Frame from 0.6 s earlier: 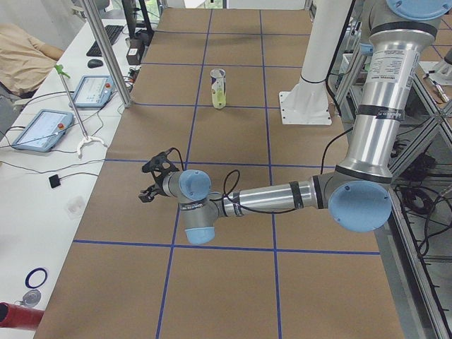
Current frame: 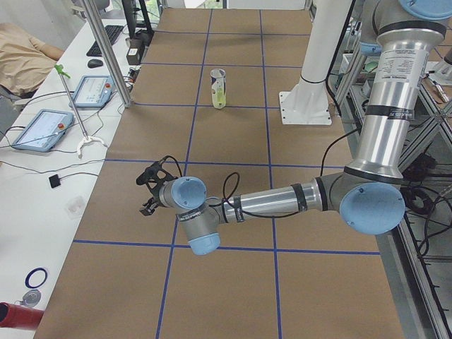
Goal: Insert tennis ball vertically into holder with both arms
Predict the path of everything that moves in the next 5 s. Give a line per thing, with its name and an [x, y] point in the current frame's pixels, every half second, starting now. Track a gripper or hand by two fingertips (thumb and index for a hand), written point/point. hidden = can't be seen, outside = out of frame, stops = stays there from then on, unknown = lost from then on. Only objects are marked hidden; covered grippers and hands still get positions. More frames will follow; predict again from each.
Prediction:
human hand: outside outside [61, 67]/[69, 76] [59, 67]/[66, 76] [56, 67]/[64, 76] [56, 67]/[64, 76] [56, 67]/[64, 76] [56, 67]/[64, 76] [56, 66]/[63, 75] [55, 66]/[61, 74] [54, 65]/[59, 73]
robot's left gripper: [146, 205]/[164, 188] [143, 220]/[159, 200] [139, 244]/[156, 222] [148, 250]/[164, 228] [174, 249]/[184, 224] [205, 258]/[210, 231] [220, 255]/[224, 229] stops

